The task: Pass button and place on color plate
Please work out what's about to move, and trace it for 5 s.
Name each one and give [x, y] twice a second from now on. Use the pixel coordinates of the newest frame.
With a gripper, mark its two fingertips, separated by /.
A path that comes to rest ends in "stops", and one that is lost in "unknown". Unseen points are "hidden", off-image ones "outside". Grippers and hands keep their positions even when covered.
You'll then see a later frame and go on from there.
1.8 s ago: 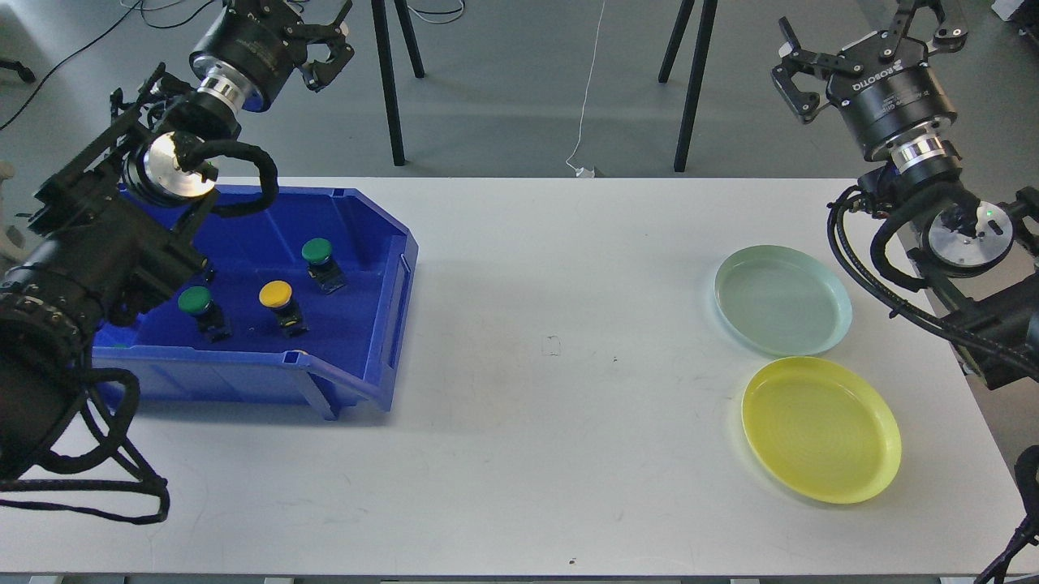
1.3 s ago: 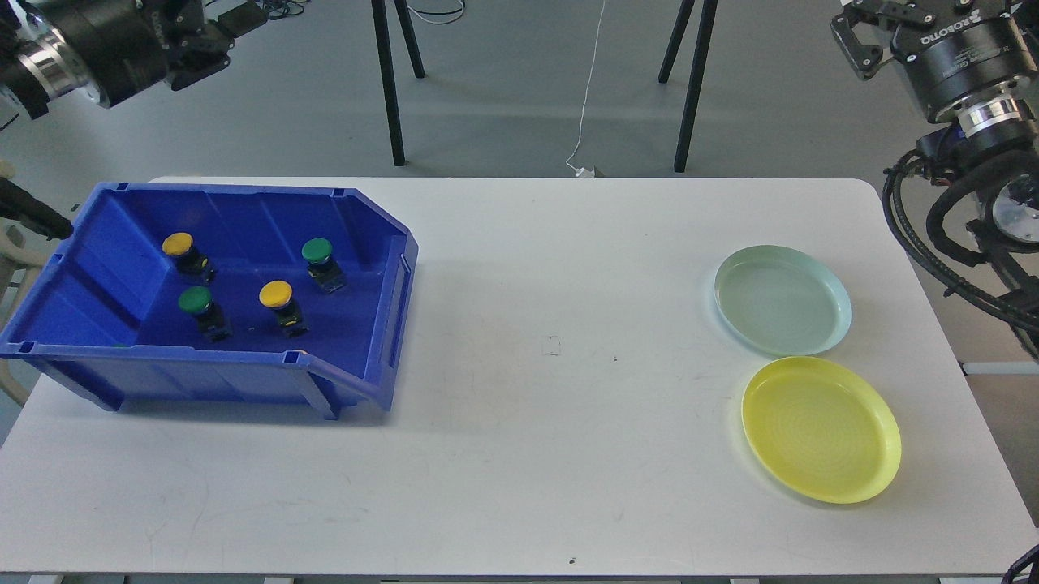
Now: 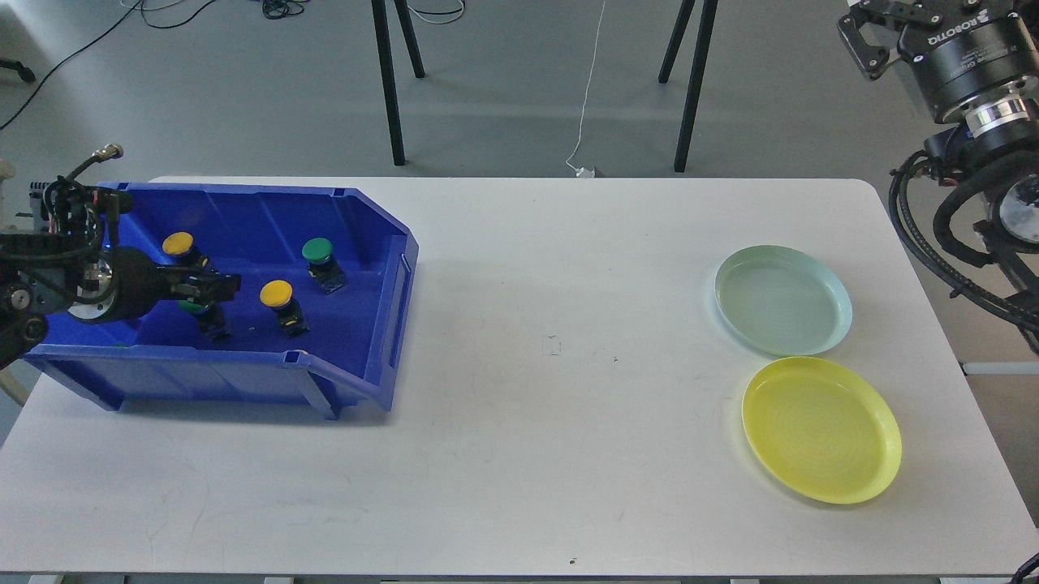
green push button: [203, 313] [203, 312] [203, 309] [198, 286] hidden hidden [572, 31] [635, 76] [639, 76] [640, 76] [721, 123]
robot's left gripper: [230, 288]/[179, 282] [208, 310]/[157, 303] [200, 308]/[173, 304] [195, 283]/[168, 279] [133, 122]/[108, 129] outside/[378, 7] [586, 50]/[571, 67] [615, 79]/[598, 94] [621, 78]/[604, 93] [625, 75]/[596, 100] [619, 27]/[586, 71]
robot's right gripper: outside outside outside outside outside outside [753, 17]/[698, 97] [662, 60]/[635, 112] [659, 59]/[643, 89] [648, 66]/[639, 81] [712, 63]/[701, 81]

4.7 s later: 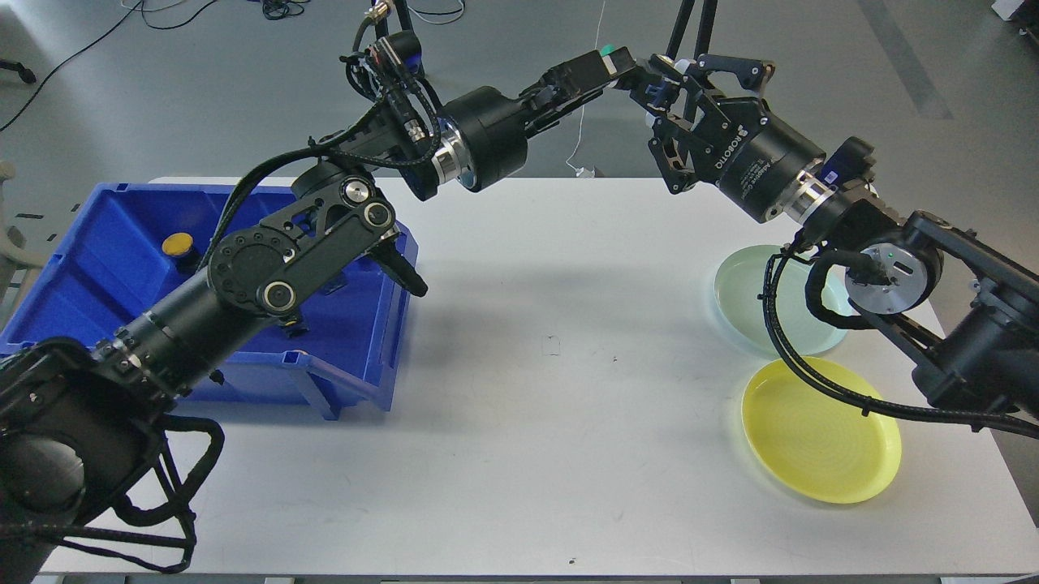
green push button: [640, 76] [756, 144] [771, 218] [760, 293] [755, 321] stops
yellow push button: [283, 308] [283, 308] [283, 308] [283, 308] [283, 308] [283, 308] [283, 308] [283, 308] [283, 309] [284, 309] [300, 256]
robot's left gripper: [626, 74]/[591, 104] outside/[563, 33] outside/[494, 20] outside/[482, 14] outside outside/[385, 12] [323, 233]/[277, 201] [311, 296]/[268, 270] [310, 305]/[267, 281] [291, 303]/[273, 294] [272, 258]/[257, 251]
robot's right gripper: [649, 64]/[640, 80] [771, 98]/[760, 115] [834, 255]/[829, 273] [846, 245]/[830, 299] [919, 129]/[876, 194] outside/[995, 52] outside/[1009, 92] outside/[1003, 102] stops

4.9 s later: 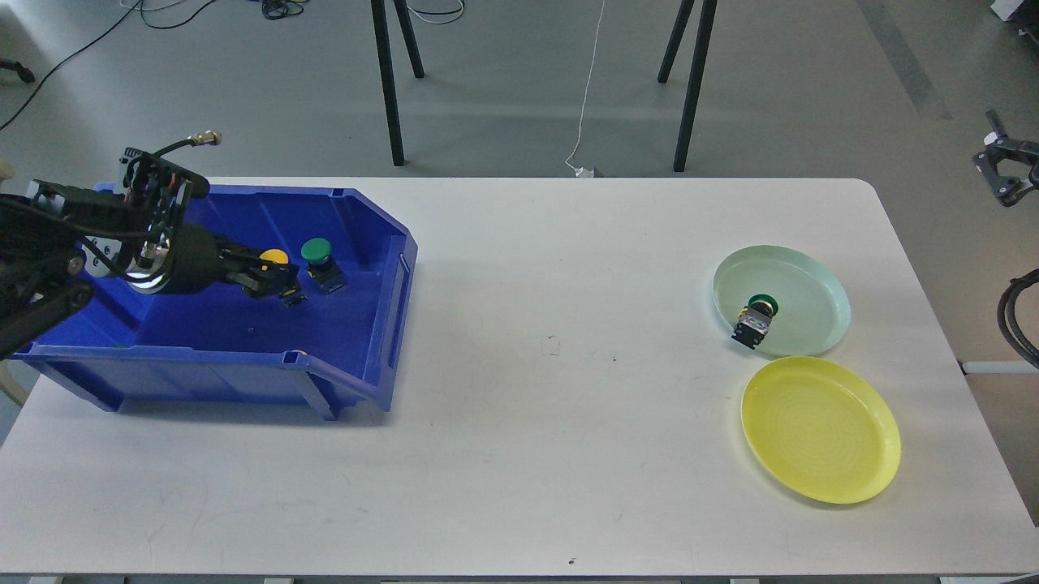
yellow push button: [281, 277] [398, 149] [522, 33] [601, 70] [643, 101] [659, 118] [650, 120] [651, 120] [664, 113] [786, 135] [874, 317]
robot's left gripper: [284, 274]/[269, 267] [269, 116]/[254, 111] [495, 27]/[484, 33] [642, 88]/[629, 92] [664, 120]/[649, 122] [648, 122]/[634, 125] [638, 126]/[624, 129] [638, 127]/[624, 130] [651, 125]/[609, 134] outside/[549, 42] outside/[476, 9]
robot's right gripper: outside/[1000, 107] outside/[992, 103] [902, 91]/[833, 153] [712, 91]/[666, 159] [679, 89]/[636, 158] [704, 92]/[660, 160] [691, 95]/[652, 156] [659, 112]/[645, 136] [673, 96]/[659, 120] [792, 99]/[776, 122] [904, 304]/[900, 325]

